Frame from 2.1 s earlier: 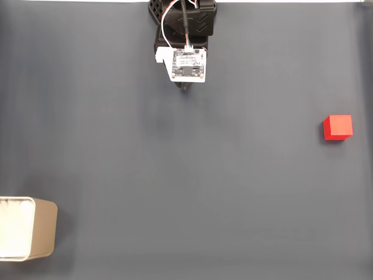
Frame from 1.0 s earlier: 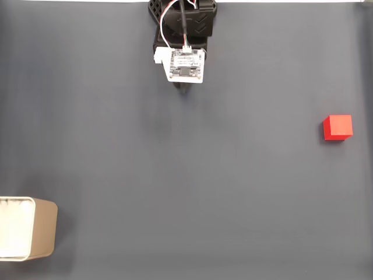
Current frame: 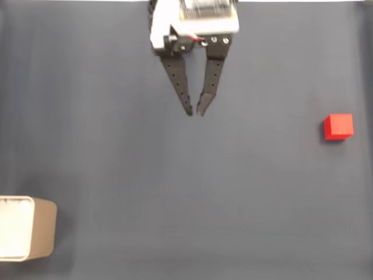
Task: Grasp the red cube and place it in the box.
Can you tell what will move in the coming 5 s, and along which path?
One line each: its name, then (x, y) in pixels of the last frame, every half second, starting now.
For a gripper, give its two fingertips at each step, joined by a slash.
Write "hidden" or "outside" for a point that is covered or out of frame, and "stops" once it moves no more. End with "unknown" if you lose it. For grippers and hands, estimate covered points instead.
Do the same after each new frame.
black robot gripper: (191, 115)/(200, 116) (218, 110)/(227, 109) (245, 104)/(254, 103) (264, 103)/(278, 95) (283, 101)/(303, 86) (298, 103)/(322, 81) (310, 110)/(336, 80) (314, 117)/(341, 82) (317, 120)/(343, 86) (319, 124)/(346, 91) (322, 129)/(349, 97)

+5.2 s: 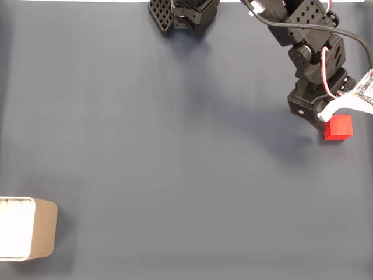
red cube: (338, 127) (338, 127) (343, 128) (348, 127) (348, 121) (350, 120) (350, 120) (350, 121) (350, 125) (343, 135) (337, 145)
black robot gripper: (323, 131)/(350, 100) (326, 129)/(352, 99) (332, 134)/(357, 103) (339, 136)/(361, 106) (345, 134)/(365, 103) (343, 132)/(360, 106) (341, 131)/(357, 108) (340, 132)/(356, 110) (339, 136)/(356, 114) (331, 146)/(351, 124) (322, 157)/(345, 135)

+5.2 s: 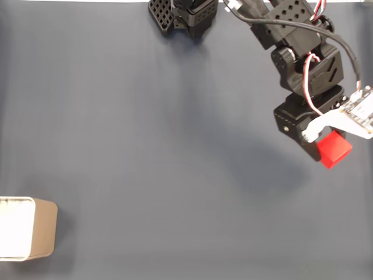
red cube: (334, 149) (312, 175) (277, 205) (222, 223) (154, 229) (87, 235) (40, 237) (8, 232) (1, 228) stops
black robot gripper: (319, 161)/(343, 139) (295, 185)/(324, 166) (259, 212)/(293, 198) (203, 228)/(241, 223) (136, 232)/(174, 234) (69, 237)/(107, 246) (23, 235)/(59, 249) (0, 232)/(23, 249) (0, 226)/(13, 244) (0, 227)/(7, 245) (0, 226)/(3, 245)

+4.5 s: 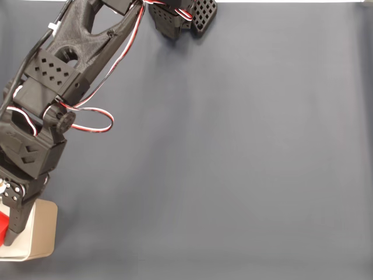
red cube: (0, 227) (0, 226) (0, 226) (21, 236) (18, 230) stops
black robot gripper: (0, 227)/(7, 245) (0, 226)/(3, 245) (0, 227)/(2, 245) (0, 227)/(36, 256) (0, 226)/(55, 254) (0, 226)/(55, 253) (39, 212)/(81, 233) (105, 189)/(128, 199) (163, 156)/(170, 159) (177, 114)/(183, 115) (181, 88)/(185, 89)

